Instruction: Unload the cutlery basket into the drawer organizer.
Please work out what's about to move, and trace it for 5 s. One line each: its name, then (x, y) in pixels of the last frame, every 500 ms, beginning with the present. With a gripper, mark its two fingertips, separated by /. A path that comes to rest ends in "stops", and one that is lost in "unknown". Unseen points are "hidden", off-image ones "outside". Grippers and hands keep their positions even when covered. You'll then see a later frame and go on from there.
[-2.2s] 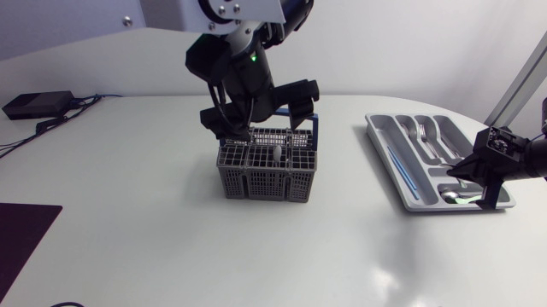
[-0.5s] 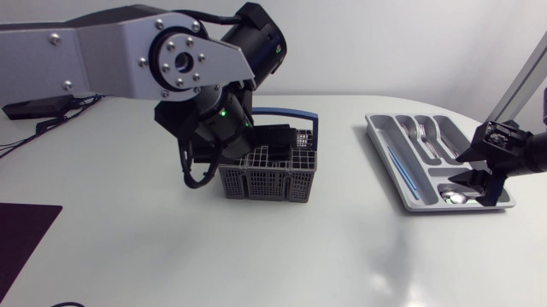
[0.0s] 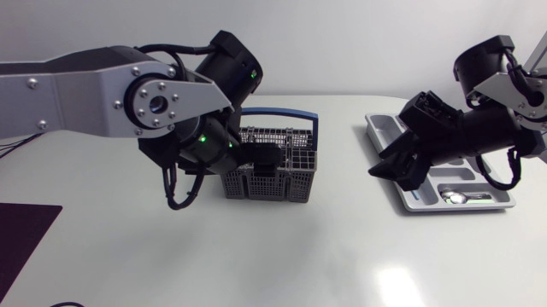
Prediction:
robot's left gripper: (223, 175)/(266, 177) (220, 176)/(262, 180) (217, 177)/(258, 182) (217, 173)/(257, 179) (208, 173)/(248, 181) (202, 178)/(241, 187) (199, 185)/(237, 195) stops
robot's right gripper: (368, 176)/(379, 159) (315, 159)/(331, 149) (292, 143)/(312, 141) (290, 138)/(312, 139) (278, 144)/(300, 142) (272, 153)/(294, 150) (270, 155)/(289, 152) (270, 154)/(284, 152) (272, 157)/(280, 156) (274, 155)/(277, 155) (275, 155)/(275, 155)

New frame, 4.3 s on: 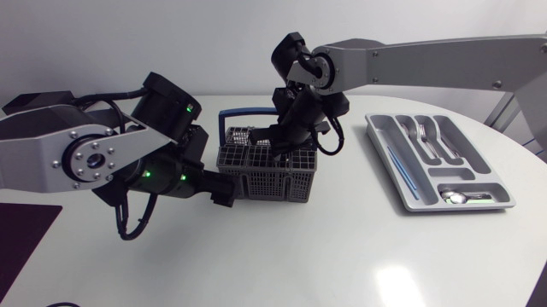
white plastic spoon: (277, 167) (277, 167) (277, 167) (276, 161) (277, 151) (284, 140) (304, 130) (380, 143) (458, 168) (497, 177) (483, 190)
robot's left gripper: (198, 189)/(236, 199) (198, 189)/(236, 199) (198, 189)/(236, 200) (200, 191)/(238, 202) (200, 193)/(238, 205) (202, 193)/(240, 205) (203, 194)/(241, 206) (204, 194)/(242, 207) (206, 196)/(245, 210) (207, 201)/(246, 214) (206, 201)/(245, 215)
robot's right gripper: (274, 156)/(279, 155) (275, 155)/(276, 155) (273, 155)/(273, 155) (270, 146)/(270, 146) (273, 130)/(273, 130) (280, 124)/(280, 124) (304, 110)/(304, 110) (386, 127)/(386, 127) (464, 155)/(464, 155) (490, 171)/(490, 171) (480, 184)/(483, 183)

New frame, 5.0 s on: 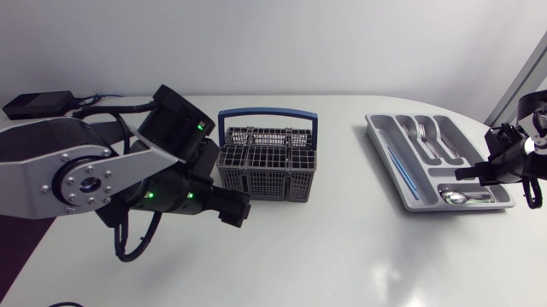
robot's left gripper: (206, 201)/(245, 215) (205, 200)/(244, 214) (192, 189)/(231, 197) (188, 180)/(227, 184) (184, 177)/(223, 180) (159, 173)/(200, 176) (128, 186)/(170, 192) (103, 200)/(147, 206) (89, 215)/(135, 221) (70, 206)/(119, 209) (74, 199)/(121, 200)
robot's right gripper: (480, 184)/(483, 183) (459, 185)/(489, 181) (415, 168)/(448, 161) (374, 166)/(403, 159) (358, 168)/(387, 158) (377, 159)/(411, 146) (401, 162)/(444, 146) (419, 173)/(466, 157) (426, 183)/(475, 174) (429, 191)/(476, 190) (430, 190)/(477, 190)

